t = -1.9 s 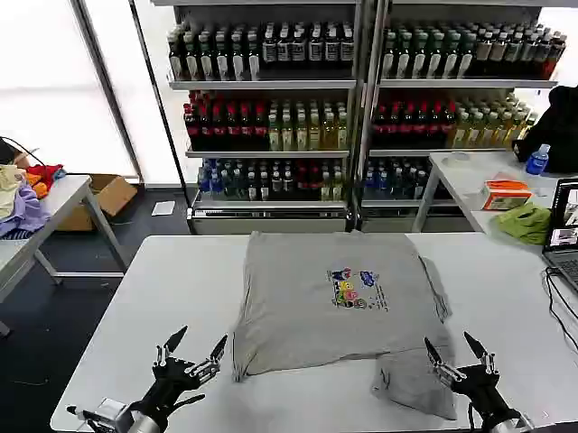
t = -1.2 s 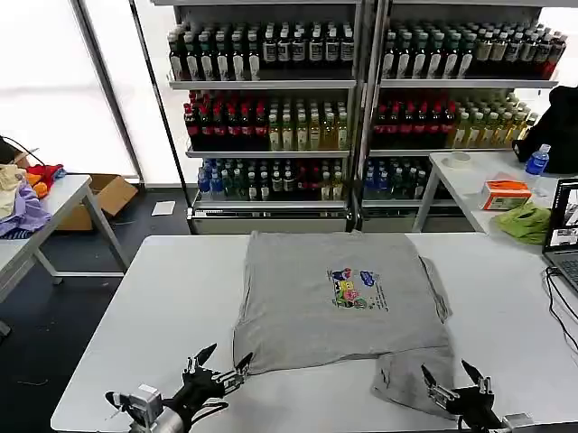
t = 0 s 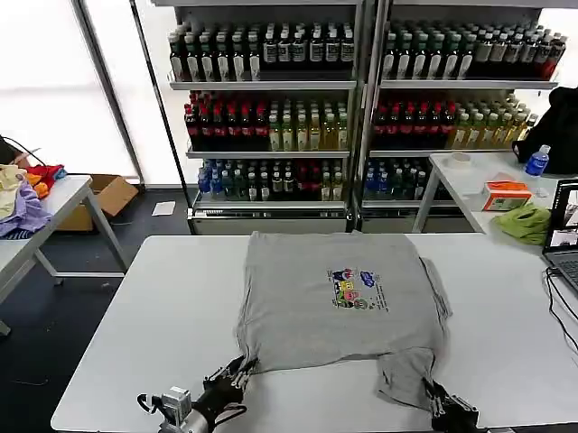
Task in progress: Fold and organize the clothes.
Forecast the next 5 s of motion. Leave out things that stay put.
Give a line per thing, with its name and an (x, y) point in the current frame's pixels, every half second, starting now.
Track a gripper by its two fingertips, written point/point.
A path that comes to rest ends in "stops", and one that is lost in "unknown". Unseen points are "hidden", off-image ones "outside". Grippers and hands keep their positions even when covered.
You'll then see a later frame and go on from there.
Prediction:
gray printed shirt: (342, 309) (337, 309) (322, 316) (307, 325) (308, 311) (309, 293) (309, 292) (309, 292) (309, 292) (308, 293) (304, 297)
robot's left gripper: (251, 361)/(251, 361) (239, 357)/(239, 357) (214, 363)/(214, 363) (193, 375)/(194, 375) (199, 340)/(199, 340) (203, 301)/(218, 303) (202, 285)/(228, 289) (198, 308)/(226, 313) (216, 326)/(217, 327) (215, 330)/(215, 330) (212, 336)/(212, 336)
robot's right gripper: (422, 383)/(422, 383) (402, 381)/(402, 381) (402, 405)/(402, 405) (393, 394)/(393, 394) (398, 330)/(398, 330) (377, 289)/(400, 287) (363, 283)/(392, 280) (382, 313)/(413, 310) (400, 331)/(400, 331) (396, 332)/(396, 332) (389, 335)/(389, 335)

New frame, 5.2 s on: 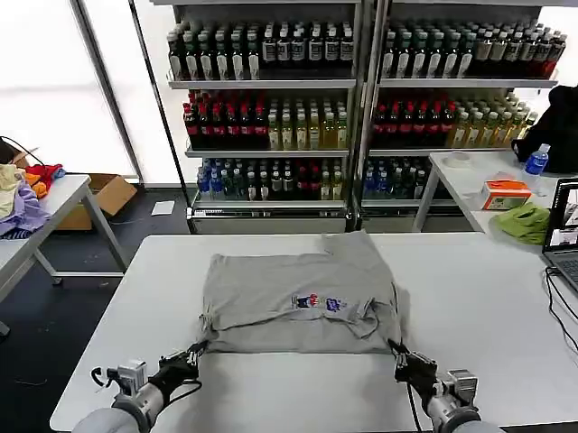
gray printed shirt: (302, 300) (295, 331) (293, 345) (293, 345) (293, 345) (293, 345) (293, 345) (293, 345) (293, 342) (293, 349) (294, 361)
robot's left gripper: (207, 345)/(207, 345) (163, 388)/(196, 394) (143, 376)/(178, 382) (160, 318)/(190, 327) (183, 290)/(208, 298) (189, 291)/(213, 298) (204, 299)/(204, 299) (208, 295)/(208, 295) (203, 281)/(204, 281) (199, 290)/(199, 290) (188, 335)/(188, 335)
robot's right gripper: (391, 346)/(391, 346) (394, 388)/(400, 387) (385, 354)/(417, 345) (366, 284)/(393, 277) (342, 256)/(365, 250) (341, 258)/(349, 256) (343, 263)/(343, 263) (341, 261)/(341, 261) (353, 248)/(353, 248) (381, 265)/(381, 265) (393, 326)/(393, 326)

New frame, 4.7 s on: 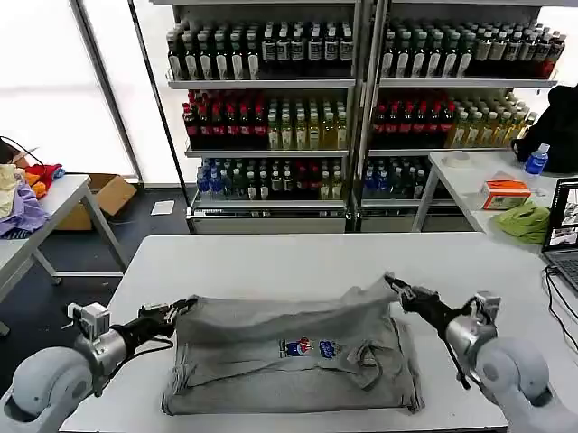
gray printed shirt: (293, 354) (295, 366) (296, 372) (296, 372) (297, 372) (269, 368) (220, 361) (186, 356) (210, 360) (229, 364) (229, 364)
robot's left gripper: (195, 303)/(195, 303) (175, 351)/(203, 365) (162, 348)/(193, 360) (169, 366)/(203, 373) (190, 376)/(191, 376) (193, 369)/(193, 369) (107, 335)/(108, 335) (88, 307)/(89, 307) (213, 318)/(213, 318) (254, 346)/(282, 352) (230, 319)/(260, 323)
robot's right gripper: (389, 287)/(389, 287) (382, 341)/(410, 337) (410, 320)/(440, 316) (435, 316)/(466, 313) (439, 319)/(471, 316) (441, 318)/(473, 314) (437, 314)/(469, 310) (437, 314)/(469, 310) (428, 317)/(460, 312) (429, 320)/(461, 315) (423, 319)/(455, 314)

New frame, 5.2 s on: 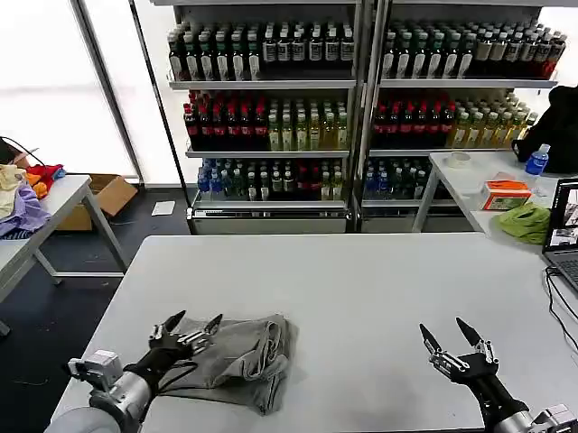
gray printed shirt: (229, 364) (229, 364) (230, 363) (231, 361) (200, 350) (116, 328) (141, 318) (208, 321) (235, 322) stops
robot's left gripper: (192, 311)/(222, 314) (158, 331)/(190, 331) (182, 345)/(188, 345) (197, 350)/(198, 350) (165, 325)/(165, 325) (64, 297)/(65, 296) (147, 283)/(148, 283) (251, 300)/(277, 300) (253, 282)/(280, 285) (171, 271)/(204, 273) (132, 276)/(167, 275)
robot's right gripper: (420, 320)/(452, 315) (420, 317)/(452, 312) (420, 318)/(452, 312) (420, 318)/(453, 313) (425, 315)/(458, 311) (422, 313)/(453, 309) (418, 321)/(450, 316) (400, 330)/(432, 327) (342, 319)/(370, 319) (283, 313)/(283, 313) (275, 314)/(275, 314)

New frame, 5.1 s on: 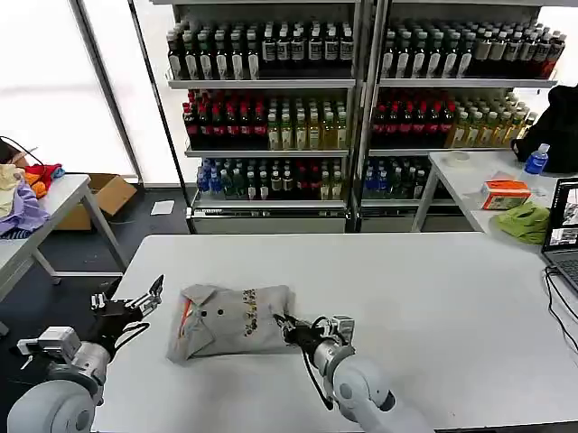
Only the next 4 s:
gray printed shirt: (231, 321) (265, 327) (289, 327) (294, 327) stops
robot's left gripper: (128, 276)/(163, 275) (122, 280)/(157, 277) (122, 282)/(157, 278) (120, 282)/(155, 279) (119, 290)/(154, 285) (129, 292)/(164, 288) (142, 295)/(175, 292) (133, 293)/(167, 290) (137, 297)/(172, 297)
robot's right gripper: (277, 315)/(277, 315) (308, 321)/(308, 321) (333, 312)/(360, 310) (312, 296)/(341, 290) (295, 318)/(324, 310) (334, 285)/(365, 280) (419, 292)/(450, 289) (430, 297)/(463, 294) (443, 299)/(477, 296)

